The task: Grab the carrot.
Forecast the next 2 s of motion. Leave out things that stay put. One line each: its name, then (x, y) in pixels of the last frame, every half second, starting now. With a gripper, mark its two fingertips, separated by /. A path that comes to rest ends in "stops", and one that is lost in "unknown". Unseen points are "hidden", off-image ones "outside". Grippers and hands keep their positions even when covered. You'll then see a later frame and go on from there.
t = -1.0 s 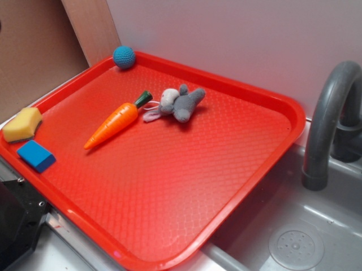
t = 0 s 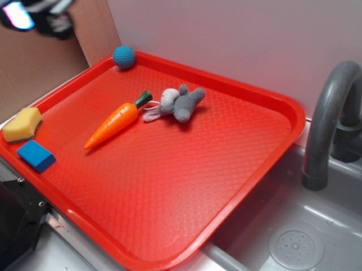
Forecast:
orange toy carrot: (118, 120) (118, 120) (118, 121) (105, 97) (98, 83)
robot's right gripper: (34, 23)/(64, 28) (109, 77)/(142, 86) (112, 112)/(140, 126) (105, 118)/(125, 131) (91, 40)/(116, 48)

